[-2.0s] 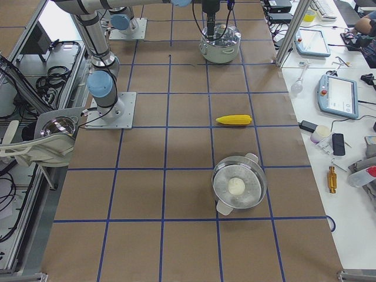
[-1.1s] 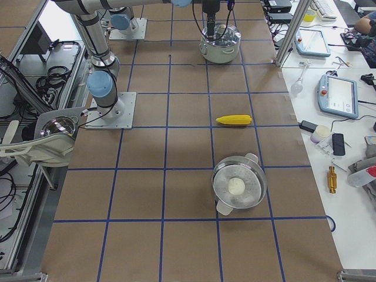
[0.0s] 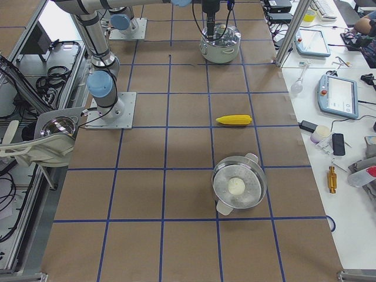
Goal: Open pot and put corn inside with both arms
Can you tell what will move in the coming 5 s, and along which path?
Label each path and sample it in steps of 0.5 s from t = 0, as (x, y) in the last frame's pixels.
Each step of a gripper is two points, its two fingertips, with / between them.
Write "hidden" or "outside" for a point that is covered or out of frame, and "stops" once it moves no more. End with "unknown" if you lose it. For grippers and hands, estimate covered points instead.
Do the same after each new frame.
glass pot lid: (220, 33) (220, 33) (220, 33) (220, 33) (220, 33) (220, 33) (220, 33) (221, 33) (221, 29) (220, 21) (218, 15)
robot's left gripper: outside outside outside (225, 16)/(227, 23) (225, 23)/(227, 30) (224, 25)/(226, 32) (224, 27)/(224, 32) (222, 27)/(222, 31) (223, 19)/(224, 23) (222, 3)/(222, 7) outside/(219, 2)
robot's right gripper: (212, 29)/(211, 41) (212, 29)/(211, 41) (212, 29)/(211, 41) (211, 29)/(210, 41) (212, 30)/(211, 41) (212, 30)/(211, 41) (212, 30)/(211, 41) (212, 30)/(211, 42) (212, 30)/(211, 42) (215, 33)/(214, 44) (225, 55)/(224, 68)

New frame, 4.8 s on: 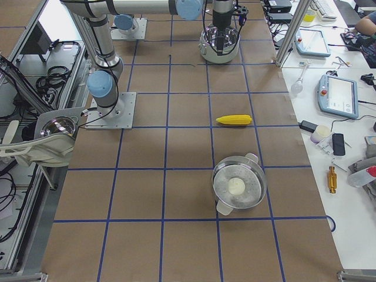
yellow corn cob: (234, 120) (234, 120) (234, 120) (234, 120) (234, 120) (236, 116) (239, 102) (241, 73) (235, 47) (228, 38) (223, 41)
glass pot lid: (219, 15) (216, 15) (213, 15) (210, 15) (208, 16) stops
robot's left gripper: outside/(220, 2) (217, 3)/(217, 6) (213, 9)/(213, 13) (211, 11)/(211, 14) (210, 11)/(210, 15) (209, 11)/(210, 15) (210, 7)/(211, 12) outside outside outside outside
robot's right gripper: (221, 43)/(220, 55) (230, 76)/(230, 89) (235, 101)/(236, 115) (239, 110)/(239, 124) (236, 113)/(237, 126) (236, 117)/(237, 124) (242, 105)/(243, 110) (245, 74)/(246, 78) (238, 46)/(238, 49) (229, 33)/(229, 37) (224, 34)/(223, 38)

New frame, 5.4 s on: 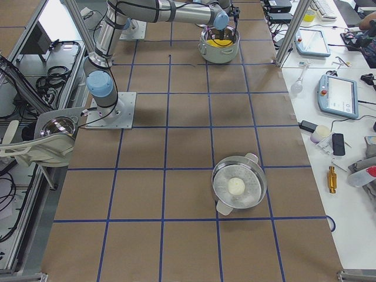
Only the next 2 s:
robot's right gripper: (221, 31)/(221, 40) (219, 30)/(220, 40) (213, 30)/(215, 41) stops

